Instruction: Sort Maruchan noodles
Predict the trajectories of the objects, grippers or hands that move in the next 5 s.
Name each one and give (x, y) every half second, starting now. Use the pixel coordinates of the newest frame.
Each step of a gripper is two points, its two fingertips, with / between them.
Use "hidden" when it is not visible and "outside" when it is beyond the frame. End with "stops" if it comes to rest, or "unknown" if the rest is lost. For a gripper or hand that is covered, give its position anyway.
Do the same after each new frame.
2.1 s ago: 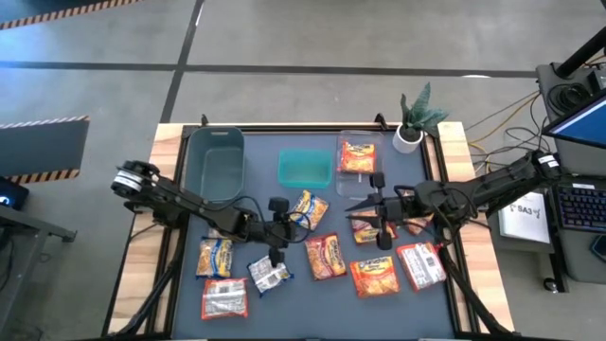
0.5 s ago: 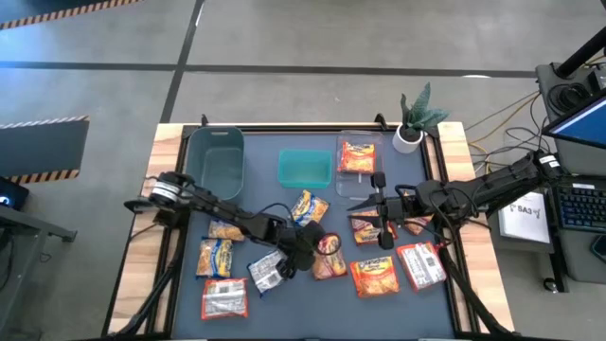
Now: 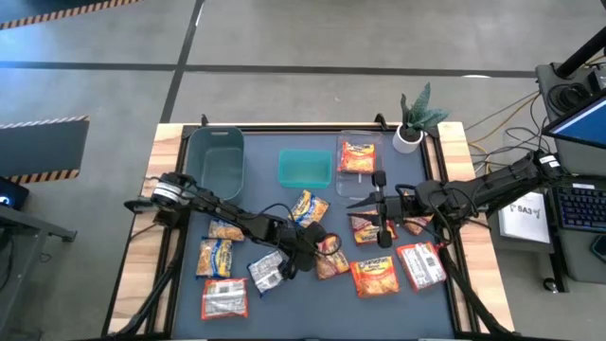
robot's left gripper: (319, 258)/(316, 262) (315, 258)/(315, 258) (311, 249)/(311, 249) (304, 247)/(304, 247) (304, 233)/(302, 240) (309, 235)/(306, 244) (306, 235)/(303, 244) (307, 239)/(303, 247) (306, 246)/(306, 246) (307, 242)/(307, 242) (304, 236)/(304, 236)

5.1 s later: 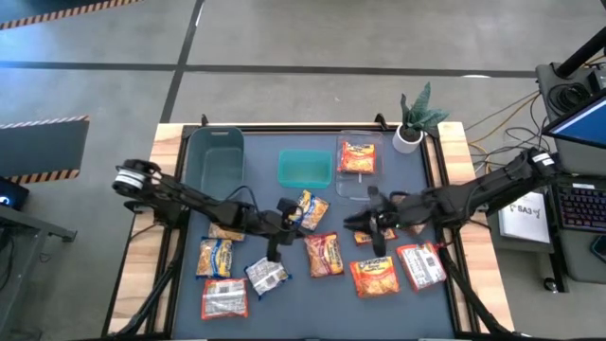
robot's left gripper: (303, 236)/(303, 236) (297, 243)/(297, 243) (292, 251)/(292, 254) (299, 251)/(301, 255) (301, 252)/(305, 261) (300, 250)/(306, 259) (307, 252)/(313, 260) stops
robot's right gripper: (344, 225)/(344, 222) (347, 252)/(348, 251) (346, 264)/(351, 258) (342, 254)/(342, 254) (335, 258)/(335, 258) (332, 258)/(332, 258) (331, 258)/(331, 258) (331, 258)/(331, 258) (331, 258)/(333, 256) (334, 257)/(338, 251) (335, 251)/(339, 245)

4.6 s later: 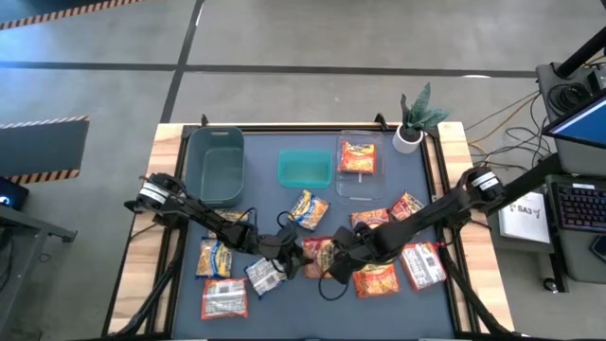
dark red noodle packet: (318, 258) (316, 251) (313, 241) (307, 224) (303, 196) (302, 158) (306, 152) (311, 151) (311, 152) (310, 156) (309, 160)
robot's left gripper: (310, 255)/(312, 261) (311, 252)/(312, 257) (307, 246)/(308, 250) (298, 232)/(299, 236) (291, 196)/(293, 200) (290, 156)/(292, 161) (296, 150)/(297, 155) (299, 149)/(301, 154) stops
robot's right gripper: (334, 256)/(338, 250) (336, 250)/(340, 244) (336, 249)/(340, 243) (337, 237)/(340, 230) (338, 220)/(341, 212) (343, 190)/(346, 182) (348, 180)/(351, 172) stops

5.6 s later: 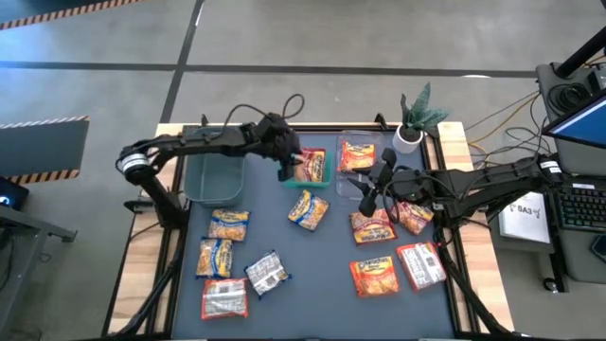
robot's left gripper: (302, 155)/(303, 162) (301, 159)/(302, 161) (303, 161)/(304, 163) (307, 164)/(307, 166) (311, 160)/(311, 162) (303, 172)/(303, 174) (281, 184)/(281, 186) (276, 185)/(276, 187) (278, 182)/(277, 184) (259, 171)/(260, 173) (254, 173)/(254, 176)
robot's right gripper: (348, 178)/(352, 171) (348, 178)/(351, 170) (348, 178)/(351, 170) (348, 178)/(351, 170) (348, 178)/(351, 170) (347, 177)/(351, 170) (329, 195)/(332, 189) (331, 213)/(335, 207) (316, 226)/(321, 220) (305, 224)/(310, 218) (295, 225)/(299, 219)

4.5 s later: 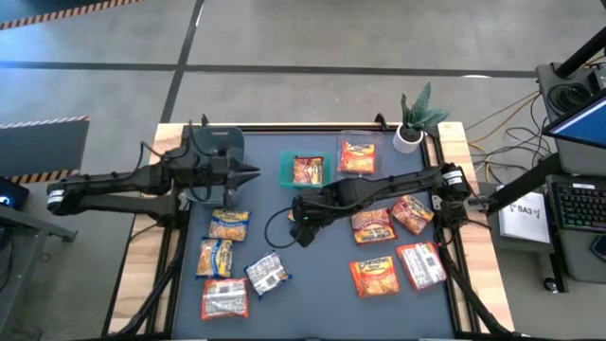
blue and yellow noodle packet: (309, 209) (309, 209) (309, 209) (309, 209) (309, 209) (309, 209) (309, 211) hidden hidden (301, 254) (301, 254)
robot's left gripper: (259, 171)/(260, 173) (254, 173)/(254, 176) (254, 173)/(254, 176) (254, 173)/(254, 176) (255, 173)/(255, 176) (255, 173)/(255, 176) (255, 172)/(255, 175) (258, 181)/(258, 185) (268, 213)/(260, 225) (281, 216)/(274, 228) (285, 228)/(281, 238)
robot's right gripper: (305, 224)/(310, 218) (295, 225)/(299, 219) (299, 229)/(302, 223) (300, 221)/(302, 217) (298, 227)/(299, 219) (303, 225)/(304, 216) (302, 220)/(302, 220) (297, 224)/(297, 224) (294, 223)/(294, 223) (297, 221)/(297, 221) (314, 237)/(314, 237)

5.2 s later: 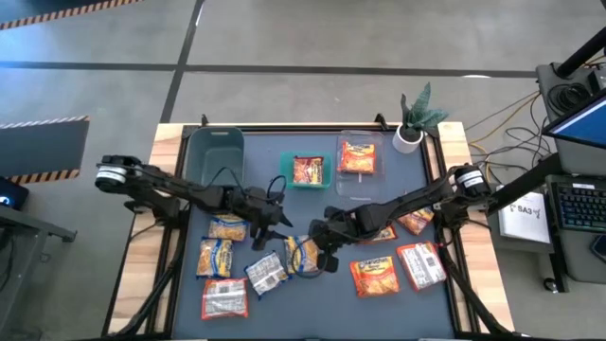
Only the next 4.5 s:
blue and yellow noodle packet: (301, 254) (301, 254) (301, 254) (301, 254) (301, 254) (301, 251) (301, 245) stops
robot's left gripper: (292, 228)/(288, 238) (289, 238)/(286, 248) (290, 240)/(288, 249) (291, 242)/(290, 252) (293, 241)/(291, 251) (292, 245)/(291, 255) (291, 244)/(289, 254) (296, 241)/(294, 252) (308, 227)/(305, 242) (307, 228)/(306, 237)
robot's right gripper: (316, 243)/(316, 243) (320, 257)/(320, 257) (317, 263)/(317, 263) (317, 273)/(317, 273) (308, 273)/(308, 273) (305, 269)/(305, 269) (321, 250)/(321, 250) (326, 267)/(326, 267) (331, 263)/(331, 263) (321, 265)/(321, 265)

